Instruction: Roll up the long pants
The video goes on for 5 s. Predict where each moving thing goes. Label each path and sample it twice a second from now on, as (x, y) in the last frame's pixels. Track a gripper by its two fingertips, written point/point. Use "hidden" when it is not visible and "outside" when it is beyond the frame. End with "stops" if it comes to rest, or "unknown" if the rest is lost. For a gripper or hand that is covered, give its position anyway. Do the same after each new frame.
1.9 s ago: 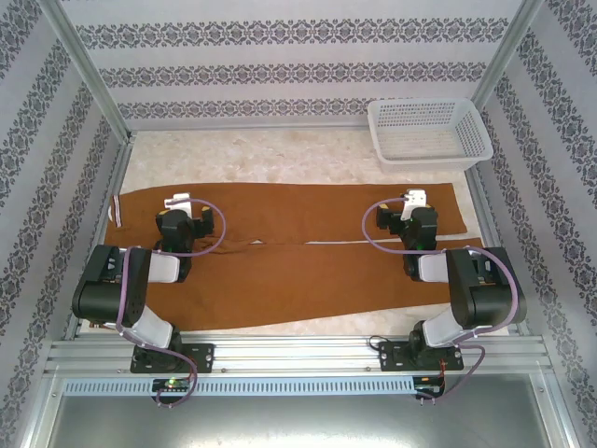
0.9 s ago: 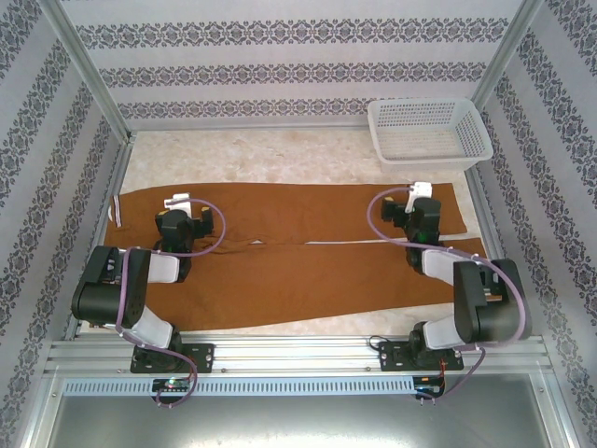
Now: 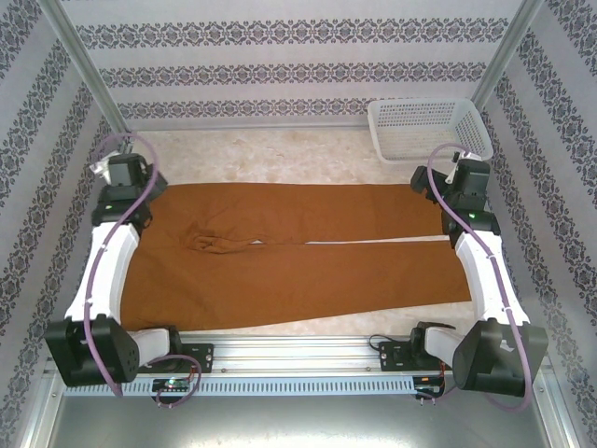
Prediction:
robot's left gripper: (122, 196)/(151, 177) (118, 308)/(128, 272) (107, 332)/(112, 298) (110, 330)/(116, 299) (113, 335)/(118, 304) (115, 315)/(115, 315) (116, 309)/(116, 309) (106, 291)/(108, 257) (126, 328)/(128, 294) (117, 333)/(123, 301) (117, 313)/(118, 306)
robot's right gripper: (422, 173)/(455, 187) (429, 186)/(457, 205) (429, 188)/(457, 207) (435, 193)/(462, 214) (462, 221)/(484, 250) (463, 247)/(475, 278) (451, 277)/(457, 308) (448, 271)/(454, 303) (451, 260)/(457, 292) (453, 259)/(459, 291) (457, 263)/(463, 296)

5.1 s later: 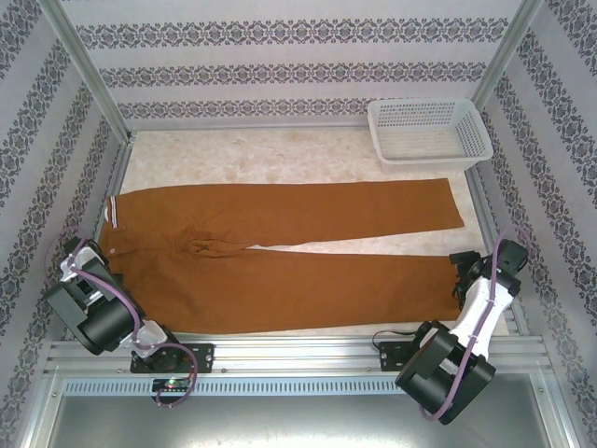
brown long pants: (275, 257) (275, 257) (278, 254) (281, 252) (284, 243) (287, 226) (290, 213) (292, 207) stops
robot's left gripper: (116, 309)/(116, 309) (118, 306)/(118, 306) (121, 303)/(121, 302) (122, 301)/(122, 300) (123, 290)/(123, 290) (118, 260)/(118, 260) (117, 226)/(117, 226) (122, 186)/(122, 186) (127, 188)/(127, 188) (107, 192)/(110, 161) (153, 200)/(153, 200)
robot's right gripper: (457, 264)/(463, 296) (443, 272)/(447, 302) (442, 294)/(444, 321) (445, 309)/(446, 316) (456, 288)/(456, 289) (462, 242)/(462, 243) (456, 203)/(457, 203) (449, 189)/(449, 189) (445, 181)/(445, 182) (447, 154)/(472, 172) (438, 188)/(438, 189)

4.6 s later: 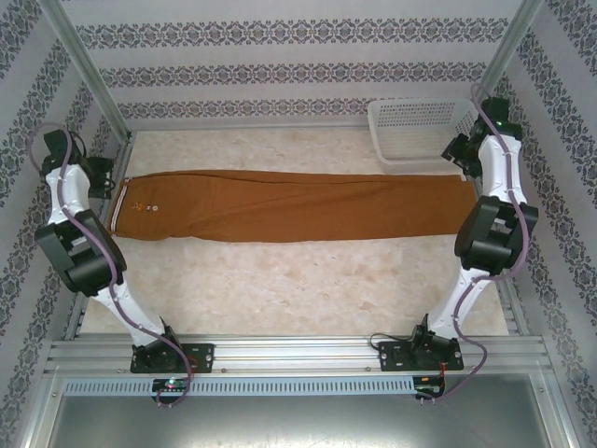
brown long pants: (291, 207) (291, 206) (290, 204) (288, 211) (286, 237) (285, 239) (285, 239) (286, 239) (287, 239) (302, 230) (309, 222)
robot's left gripper: (110, 188)/(113, 169) (158, 206)/(158, 206) (155, 203)/(155, 203) (153, 203)/(153, 203) (138, 244)/(138, 244) (131, 250)/(142, 218) (139, 253)/(149, 220) (140, 251)/(150, 219) (139, 249)/(149, 216) (140, 247)/(150, 214) (138, 242)/(147, 209)
robot's right gripper: (449, 158)/(465, 169) (434, 196)/(434, 196) (430, 212)/(430, 212) (427, 227)/(428, 227) (425, 247)/(443, 251) (455, 210)/(488, 223) (449, 229)/(477, 242) (440, 235)/(463, 244) (444, 236)/(444, 237) (455, 201)/(456, 201) (485, 185)/(486, 186)

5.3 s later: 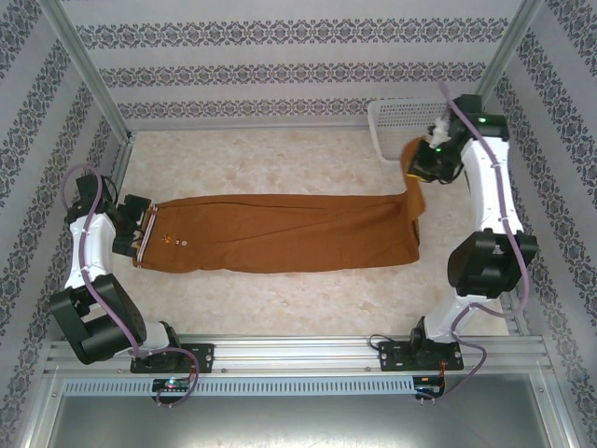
brown long pants: (288, 228) (276, 220) (248, 219) (240, 225) (233, 231) (229, 234) (232, 235) (233, 235) (250, 234) (258, 227) (259, 225)
robot's left gripper: (138, 244)/(148, 211) (130, 230)/(141, 196) (128, 222)/(139, 188) (125, 218)/(136, 183) (125, 218)/(136, 184) (128, 221)/(139, 187) (175, 223)/(175, 223) (200, 228)/(200, 228) (221, 205)/(221, 205) (260, 184)/(260, 184) (230, 175)/(245, 164)
robot's right gripper: (412, 175)/(413, 176) (322, 160)/(323, 161) (237, 152)/(238, 153) (197, 173)/(198, 174) (177, 203)/(178, 204) (160, 201)/(176, 217) (242, 191)/(243, 191) (289, 221)/(290, 221) (288, 255)/(289, 255) (263, 274)/(264, 274) (265, 243)/(280, 236)

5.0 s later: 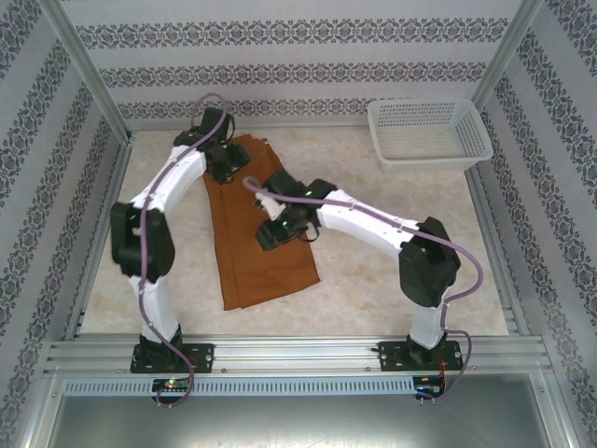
brown long pants: (259, 225) (259, 225) (261, 218) (265, 215) (269, 213) (271, 213) (271, 213) (271, 213) (271, 213) (271, 209) (270, 204)
robot's left gripper: (231, 175)/(246, 164) (222, 218)/(222, 218) (238, 209)/(238, 209) (246, 201)/(246, 201) (228, 205)/(228, 205) (208, 235)/(232, 215) (209, 242)/(233, 220) stops
robot's right gripper: (264, 244)/(279, 237) (309, 232)/(309, 232) (297, 266)/(297, 266) (292, 269)/(293, 268) (314, 259)/(315, 259) (283, 247)/(305, 232) (278, 292)/(291, 266) (263, 295)/(271, 267) (269, 292)/(276, 266) (268, 293)/(273, 274) (266, 272)/(266, 272)

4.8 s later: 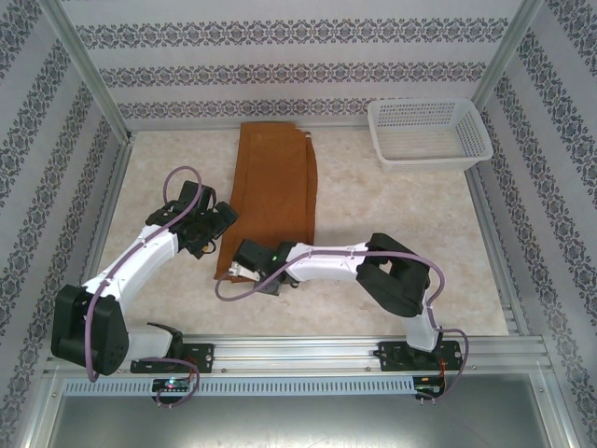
brown long pants: (271, 205) (270, 202) (270, 198) (270, 194) (270, 192) (271, 190) (271, 190) stops
robot's left gripper: (208, 243)/(232, 220) (208, 242)/(231, 218) (209, 240)/(227, 220) (211, 239)/(223, 225) (214, 239)/(214, 238) (243, 248)/(243, 248) (247, 226)/(247, 226) (245, 234)/(245, 234) (246, 232)/(246, 232) stops
robot's right gripper: (267, 276)/(267, 275) (263, 268)/(263, 267) (263, 259)/(263, 258) (264, 242)/(265, 241) (264, 235)/(264, 235) (264, 232)/(265, 232) (269, 227)/(269, 227) (269, 226)/(282, 218) (289, 230)/(304, 219) (304, 229)/(305, 229) (305, 229)/(319, 222)

